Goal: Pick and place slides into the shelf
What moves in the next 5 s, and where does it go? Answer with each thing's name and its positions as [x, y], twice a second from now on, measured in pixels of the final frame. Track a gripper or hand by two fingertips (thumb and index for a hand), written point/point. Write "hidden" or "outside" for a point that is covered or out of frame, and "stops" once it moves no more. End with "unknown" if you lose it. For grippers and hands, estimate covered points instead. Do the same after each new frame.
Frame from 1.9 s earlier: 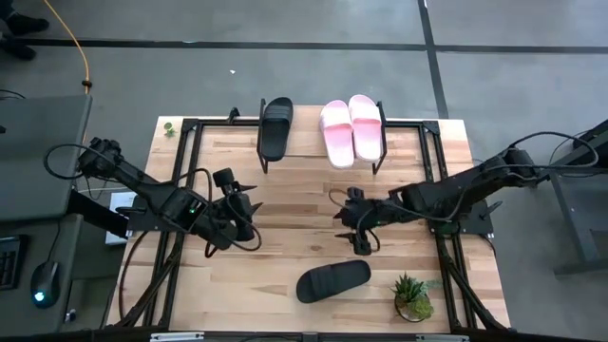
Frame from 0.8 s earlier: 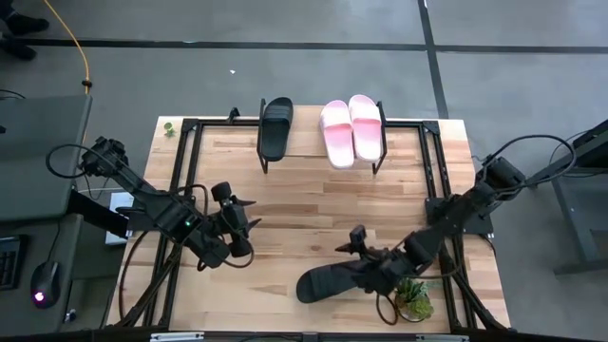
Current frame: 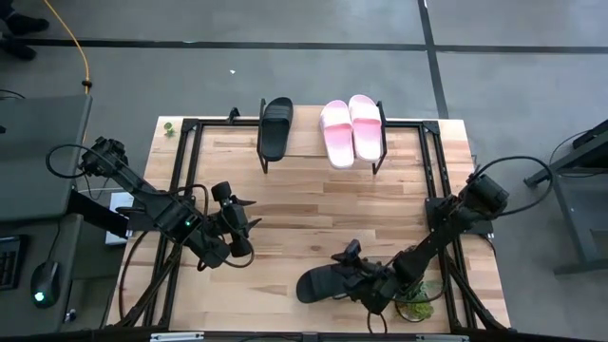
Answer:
robot's right gripper: [335, 269]/[331, 258] [334, 275]/[330, 264] [336, 279]/[332, 268] [332, 283]/[328, 273] [332, 284]/[328, 273] [327, 283]/[323, 272] [326, 284]/[321, 273] [324, 288]/[320, 278] [322, 285]/[320, 282] stops

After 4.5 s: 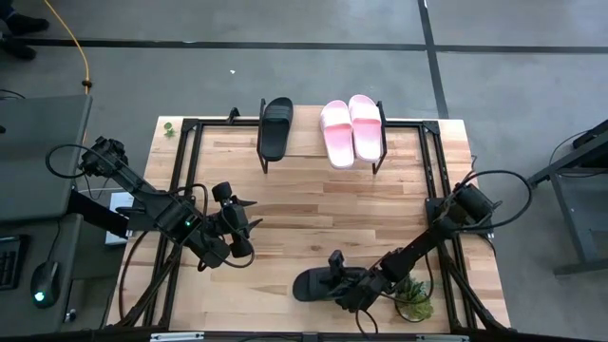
black slide sandal: [330, 284] [329, 284] [323, 272] [316, 256] [313, 231] [318, 206] [326, 188] [328, 171] [321, 144] [316, 131] [312, 144]
robot's left gripper: [257, 204]/[262, 218] [257, 204]/[262, 218] [257, 204]/[262, 218] [257, 204]/[262, 218] [253, 197]/[258, 211] [246, 185]/[253, 199] [260, 171]/[267, 184] [278, 174]/[281, 189] [263, 168]/[267, 183] [259, 166]/[263, 181] [264, 166]/[268, 181]
robot's right gripper: [320, 284]/[320, 284] [319, 283]/[319, 283] [312, 266]/[312, 266] [307, 251]/[307, 251] [308, 224]/[308, 224] [311, 198]/[311, 198] [324, 179]/[324, 178] [330, 162]/[330, 162] [325, 134]/[325, 134] [321, 123]/[321, 123] [309, 132]/[309, 132]

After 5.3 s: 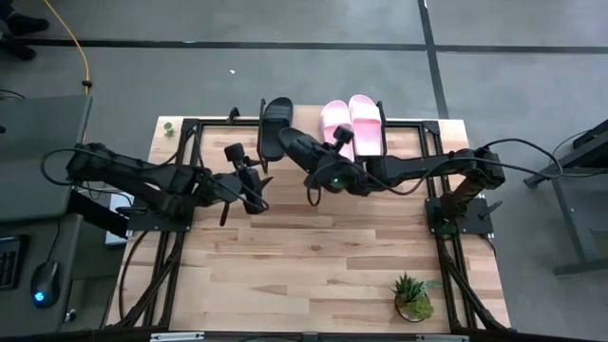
black slide sandal: [311, 156] [311, 162] [309, 170] [309, 173] [308, 172] [308, 171] [308, 170] [307, 168] [315, 158] [315, 158] [308, 156]
robot's left gripper: [268, 161]/[272, 175] [277, 164]/[281, 178] [279, 158]/[283, 170] [282, 159]/[285, 171] [283, 155]/[286, 165] [284, 157]/[285, 159] [284, 156]/[284, 158] [281, 153]/[282, 155] [286, 143]/[286, 145] [290, 139]/[290, 141] [288, 130]/[288, 132]
robot's right gripper: [310, 143]/[310, 143] [310, 150]/[310, 150] [307, 158]/[307, 158] [305, 164]/[305, 164] [305, 164]/[305, 164] [305, 164]/[305, 164] [306, 166]/[306, 165] [305, 178]/[310, 164] [318, 184]/[323, 167] [325, 185]/[330, 168] [326, 199]/[328, 181]

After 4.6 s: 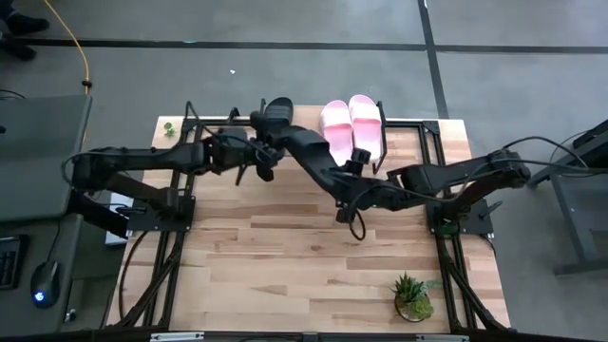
black slide sandal: [314, 159] [307, 155] [304, 132] [309, 130] [307, 124] [311, 126] stops
human hand: outside [212, 337]/[204, 331] [214, 324]/[213, 314] [225, 305]/[219, 294] [224, 295]/[218, 284] [227, 289]/[220, 278] stops
robot's left gripper: [289, 138]/[289, 139] [288, 126]/[288, 128] [286, 113]/[286, 115] [294, 111]/[294, 112] [292, 107]/[292, 109] stops
robot's right gripper: [326, 186]/[330, 169] [326, 201]/[328, 182] [325, 204]/[327, 185] [325, 203]/[327, 185] [325, 206]/[326, 187] [324, 205]/[326, 187] [324, 210]/[325, 191] [327, 189]/[331, 172] [328, 163]/[334, 147] [326, 155]/[331, 140] [320, 148]/[325, 133]

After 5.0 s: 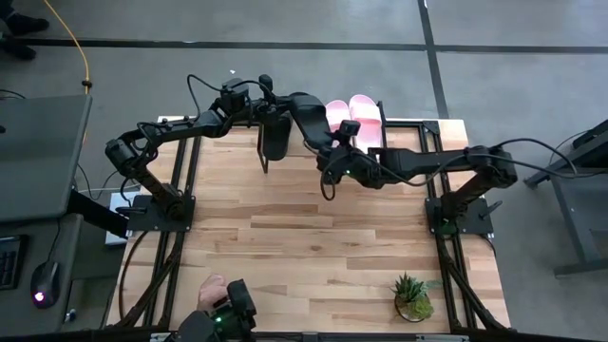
human hand: [226, 288]/[219, 276] [225, 287]/[218, 276] [218, 292]/[211, 282] [201, 318]/[195, 309] outside outside outside outside outside outside outside
robot's left gripper: [294, 104]/[294, 106] [294, 103]/[294, 106] [290, 96]/[291, 101] [280, 87]/[284, 102] [275, 112]/[276, 126] [273, 162]/[272, 172] [272, 196]/[269, 204] stops
robot's right gripper: [320, 148]/[325, 133] [321, 142]/[321, 141] [322, 140]/[322, 138] [326, 136]/[327, 134] [320, 142]/[320, 141] [317, 146]/[317, 145] [315, 149]/[315, 148] [311, 154]/[312, 152] [311, 147]/[311, 146] [308, 149]/[308, 148] [301, 161]/[304, 152]

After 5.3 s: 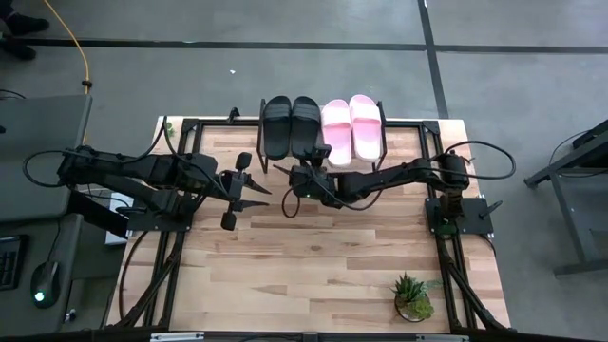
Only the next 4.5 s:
robot's left gripper: [271, 195]/[269, 203] [271, 195]/[269, 203] [271, 195]/[269, 203] [270, 192]/[269, 200] [268, 186]/[267, 194] [253, 181]/[253, 189] [244, 191]/[242, 199] stops
robot's right gripper: [301, 158]/[304, 149] [298, 162]/[302, 152] [298, 177]/[301, 165] [297, 200]/[298, 188] [299, 208]/[299, 196] [305, 220]/[302, 210] [326, 221]/[322, 212] [320, 207]/[319, 197] [320, 210]/[317, 200] [338, 204]/[334, 193]

